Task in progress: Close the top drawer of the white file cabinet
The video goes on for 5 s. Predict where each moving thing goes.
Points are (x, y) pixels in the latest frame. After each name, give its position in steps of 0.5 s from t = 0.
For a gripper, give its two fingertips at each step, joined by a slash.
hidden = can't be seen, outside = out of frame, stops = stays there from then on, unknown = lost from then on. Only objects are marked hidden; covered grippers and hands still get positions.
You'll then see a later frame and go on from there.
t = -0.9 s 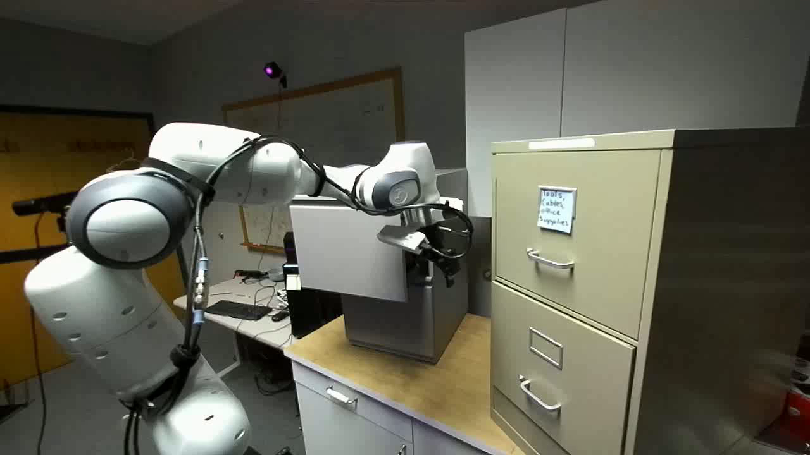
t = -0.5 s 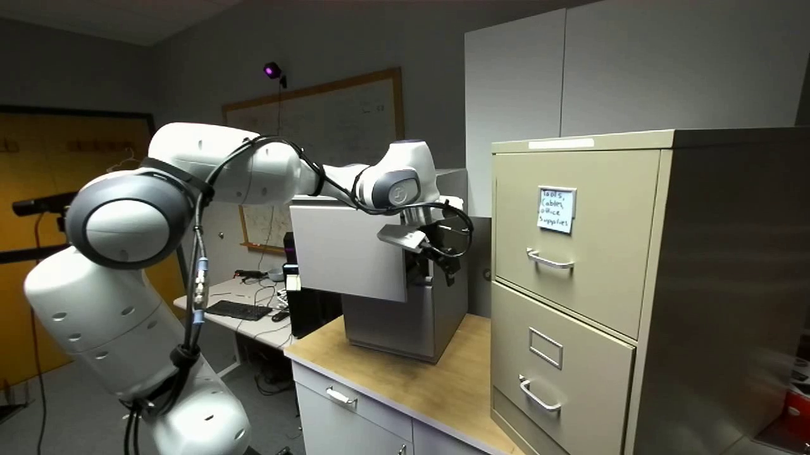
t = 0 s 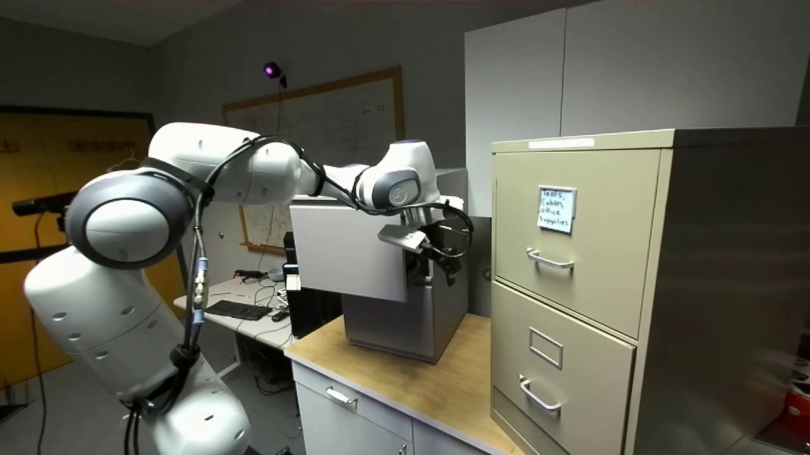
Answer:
gripper: (452, 283)/(428, 273) (445, 281)/(422, 270) (418, 276)/(406, 270) (390, 249)/(390, 248) (381, 219)/(381, 218) (372, 197)/(372, 197) (379, 194)/(379, 194) (388, 196)/(388, 196) (406, 214)/(406, 214) stops

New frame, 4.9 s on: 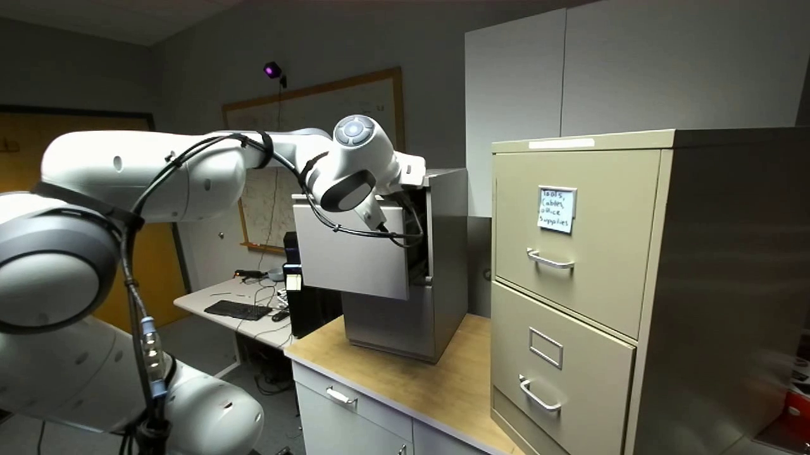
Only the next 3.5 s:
white file cabinet top drawer: (357, 246) (357, 246) (357, 246) (358, 246) (362, 244) (368, 240) (376, 236) (382, 234)
gripper: (408, 208)/(408, 208) (406, 216)/(406, 216) (385, 213)/(384, 213) (364, 210)/(363, 210) (365, 206)/(365, 205) (373, 201)/(373, 201) (386, 198)/(386, 198) (402, 196)/(402, 196)

